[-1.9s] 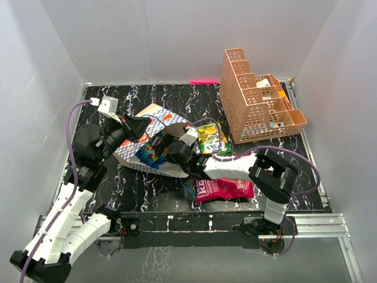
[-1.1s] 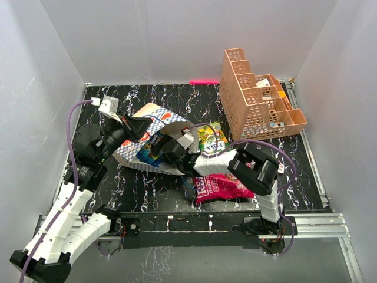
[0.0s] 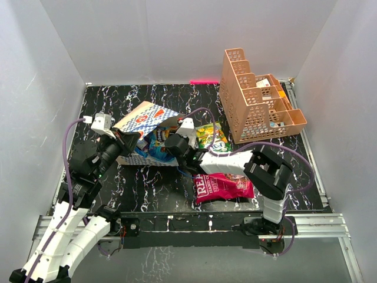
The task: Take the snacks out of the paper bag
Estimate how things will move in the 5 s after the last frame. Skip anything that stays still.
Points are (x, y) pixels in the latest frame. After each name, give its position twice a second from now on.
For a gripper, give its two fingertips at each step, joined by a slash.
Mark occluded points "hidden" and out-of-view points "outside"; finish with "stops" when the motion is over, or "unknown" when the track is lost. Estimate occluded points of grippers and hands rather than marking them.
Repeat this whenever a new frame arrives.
checkered paper bag: (150, 137) (151, 138) (153, 141) (153, 142) (153, 143) (153, 142) (152, 141) (151, 139) (151, 137) (151, 134) (149, 128)
large blue snack bag: (161, 145) (167, 145) (169, 151) (170, 152) (170, 152) (171, 153) (169, 156) (169, 153) (172, 144) (187, 142) (207, 150)
purple candy bag: (145, 140) (149, 141) (152, 143) hidden hidden hidden (154, 144) (153, 142) (151, 141) (150, 140) (146, 133)
small blue snack bar: (140, 152) (141, 153) (143, 157) (145, 160) (145, 161) (145, 160) (143, 158) (142, 156) (141, 154) (141, 151) hidden
orange Fox's candy bag: hidden hidden hidden hidden hidden hidden hidden hidden (148, 135) (147, 133) (143, 129)
robot's left gripper: (140, 133)/(140, 133) (139, 135)/(139, 135) (141, 134)/(141, 134) (144, 134)/(144, 134) (145, 133)/(145, 133) (145, 133)/(145, 133) (139, 127)/(139, 127) (136, 125)/(136, 125) (136, 125)/(136, 125) (127, 121)/(127, 121) (116, 118)/(116, 118)
robot's right gripper: (167, 140)/(172, 140) (174, 136)/(178, 136) (171, 134)/(184, 135) (169, 154)/(185, 154) (174, 158)/(187, 159) (178, 160)/(181, 160) (176, 157)/(176, 157) (172, 145)/(173, 145) (174, 132)/(174, 131) (198, 130)/(198, 130) (216, 137)/(216, 137)

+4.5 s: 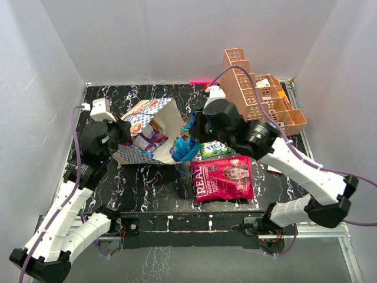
checkered paper bag: (151, 134) (149, 129) (148, 127) (148, 127) (150, 133) (152, 143) (153, 147) (151, 149) (150, 148) (151, 145) (151, 145)
large blue snack bag: (186, 141) (206, 150) (217, 161) (224, 170) (227, 172) stops
purple candy bag: (150, 140) (147, 133) (145, 131) (145, 131) (148, 135) (153, 144) (154, 149) (152, 151) (152, 149) (154, 144) (152, 146)
small blue snack bar: (141, 151) hidden hidden hidden hidden (141, 162) (141, 163) (139, 164) hidden (140, 159) (139, 160)
robot's left gripper: (129, 122)/(129, 122) (116, 119)/(116, 119) (118, 115)/(118, 115) (122, 114)/(122, 114) (127, 111)/(127, 111) (141, 135)/(141, 135) (137, 148)/(137, 148) (140, 151)/(140, 151) (141, 143)/(141, 143) (139, 139)/(139, 139) (135, 144)/(135, 144)
robot's right gripper: (191, 130)/(192, 130) (214, 135)/(215, 135) (223, 151)/(224, 151) (231, 177)/(231, 177) (229, 179)/(236, 184) (210, 153)/(226, 150) (168, 187)/(175, 173) (155, 171)/(162, 158) (144, 164)/(154, 148) (150, 146)/(154, 142) (154, 139)/(154, 139)

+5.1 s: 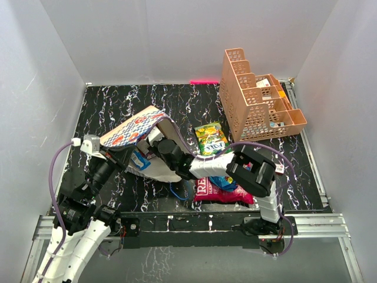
checkered paper bag: (151, 145) (151, 143) (152, 142) (150, 143) (151, 143) (152, 144) (148, 137) (142, 129) (143, 134) (145, 143) (147, 153)
purple candy bag: (151, 147) (153, 143) (157, 140) (156, 141) (155, 141) (153, 140) (171, 134) (205, 113) (208, 124) (209, 131) (209, 139)
small blue snack bar: (139, 160) (142, 158) (142, 157) (141, 159) (141, 159) (141, 160) (137, 155) (133, 150) (138, 155) stops
orange Fox's candy bag: hidden hidden hidden (145, 146) (146, 146) (146, 145) (143, 141) (145, 139) (147, 139) (151, 141) (154, 142)
robot's left gripper: (134, 145)/(134, 145) (137, 147)/(137, 147) (137, 149)/(137, 149) (134, 151)/(134, 151) (135, 149)/(135, 149) (136, 147)/(136, 147) (127, 128)/(127, 128) (115, 97)/(115, 97) (115, 68)/(115, 68) (123, 64)/(123, 64) (127, 109)/(127, 109)
robot's right gripper: (154, 137)/(154, 137) (139, 150)/(153, 137) (144, 144)/(156, 136) (152, 138)/(153, 137) (152, 141)/(153, 141) (153, 141)/(154, 140) (169, 142)/(170, 141) (208, 116)/(210, 116) (211, 123)/(213, 123) (213, 132)/(214, 132) (210, 139)/(212, 139)

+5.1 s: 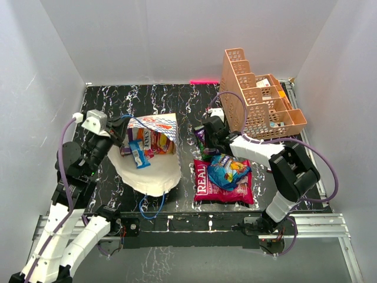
small blue snack bar: (139, 154) (140, 158) (140, 158) (139, 159) (137, 158) (136, 159) hidden hidden (139, 161) (142, 166) (167, 161)
small red snack packet: (145, 150) (145, 154) (145, 154) (144, 154) hidden hidden hidden hidden hidden (140, 156) (142, 156)
small purple snack packet: (127, 144) (127, 150) (127, 150) (127, 151) hidden hidden hidden hidden hidden (128, 153) (129, 152)
robot's left gripper: (130, 115)/(130, 115) (134, 125)/(134, 125) (135, 126)/(135, 126) (134, 128)/(134, 128) (135, 131)/(135, 131) (136, 133)/(136, 133) (137, 136)/(137, 136) (136, 137)/(136, 137) (136, 137)/(136, 137) (135, 135)/(135, 135) (134, 134)/(134, 134)
robot's right gripper: (208, 140)/(213, 140) (203, 139)/(220, 136) (168, 167)/(179, 158) (144, 173)/(152, 167) (137, 173)/(144, 168) (135, 166)/(147, 159) (133, 163)/(144, 158) (137, 162)/(143, 159) (140, 165)/(144, 163) (142, 172)/(145, 170) (160, 172)/(164, 169)

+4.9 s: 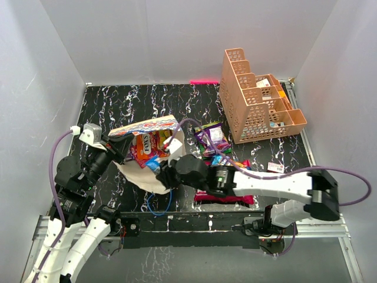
small blue snack bar: (157, 168) (200, 136) hidden hidden hidden hidden (217, 144) stops
robot's left gripper: (133, 134)/(133, 134) (134, 133)/(134, 133) (134, 132)/(134, 132) (135, 134)/(135, 134) (136, 134)/(136, 134) (137, 134)/(137, 134) (137, 135)/(137, 135) (137, 136)/(137, 136) (140, 140)/(140, 140) stops
robot's right gripper: (157, 175)/(160, 172) (207, 136)/(211, 134) (215, 139)/(219, 138) (214, 145)/(219, 144) (209, 140)/(222, 138) (194, 161)/(205, 150) (156, 175)/(163, 154) (152, 170)/(153, 150) (155, 161)/(155, 143) (158, 153)/(159, 136) (155, 145)/(156, 139)

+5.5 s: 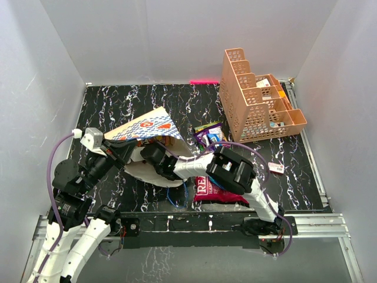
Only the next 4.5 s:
orange Fox's candy bag: (152, 142) (150, 146) (149, 152) (168, 159) (212, 136) (219, 130) hidden hidden (206, 108) (207, 110)
robot's left gripper: (137, 140)/(137, 140) (135, 138)/(135, 138) (134, 135)/(134, 135) (133, 133)/(133, 133) (133, 132)/(133, 132) (132, 131)/(132, 131) (130, 132)/(130, 132) (129, 133)/(129, 133) stops
robot's right gripper: (155, 141)/(155, 140) (158, 149)/(158, 148) (160, 158)/(160, 157) (178, 162)/(179, 161) (214, 142)/(216, 141) (225, 144)/(226, 144) (223, 119)/(224, 118) (215, 108)/(216, 107) (204, 108)/(205, 108) (194, 110)/(207, 104)

